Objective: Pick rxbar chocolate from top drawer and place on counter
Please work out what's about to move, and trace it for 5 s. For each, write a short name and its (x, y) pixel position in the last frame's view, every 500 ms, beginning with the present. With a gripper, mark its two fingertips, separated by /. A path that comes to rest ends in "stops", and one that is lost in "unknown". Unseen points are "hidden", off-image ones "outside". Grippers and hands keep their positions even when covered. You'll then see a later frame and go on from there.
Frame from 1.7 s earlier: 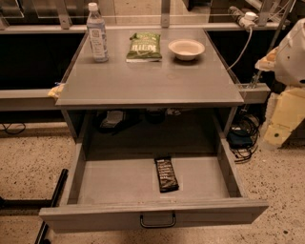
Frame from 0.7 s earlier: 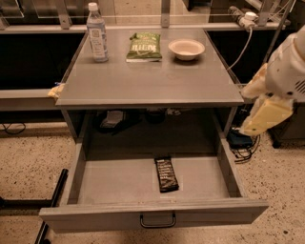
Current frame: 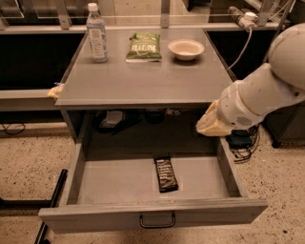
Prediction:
robot gripper with yellow fingers: (197, 125)/(198, 131) (199, 125)/(200, 130) (194, 131)/(195, 137) (185, 141)/(186, 147) (174, 152)/(175, 157) (164, 160)/(166, 166) (157, 152)/(164, 179) (152, 142)/(163, 191) (151, 142)/(163, 191) (152, 143)/(164, 192) (153, 145)/(168, 195)

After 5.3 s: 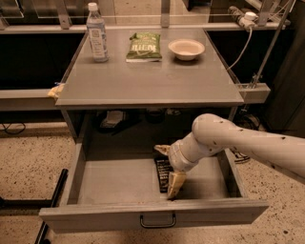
black chocolate RXBAR: (166, 175) (166, 175) (166, 175) (166, 175) (166, 175) (166, 177) (165, 175) (168, 171) (178, 163) (192, 135) (207, 97)
robot gripper with yellow fingers: (155, 147)/(170, 198) (157, 149)/(171, 198) (158, 151)/(172, 199) (159, 151)/(173, 198) (160, 152)/(173, 198) (160, 159)/(171, 192) (160, 162)/(169, 185) (164, 158)/(171, 180) (173, 150)/(180, 173) (190, 120)/(193, 148) (209, 82)/(206, 113)

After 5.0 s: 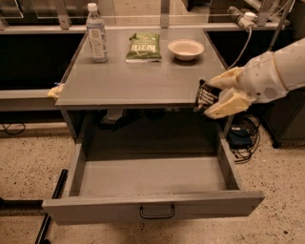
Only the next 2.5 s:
black chocolate RXBAR: (207, 97) (194, 85) (175, 86) (166, 83) (163, 81) (163, 80)
robot gripper with yellow fingers: (209, 82)/(206, 113) (196, 70)/(193, 99) (175, 71)/(175, 97) (168, 70)/(166, 94) (165, 68)/(163, 92) (164, 68)/(163, 91)

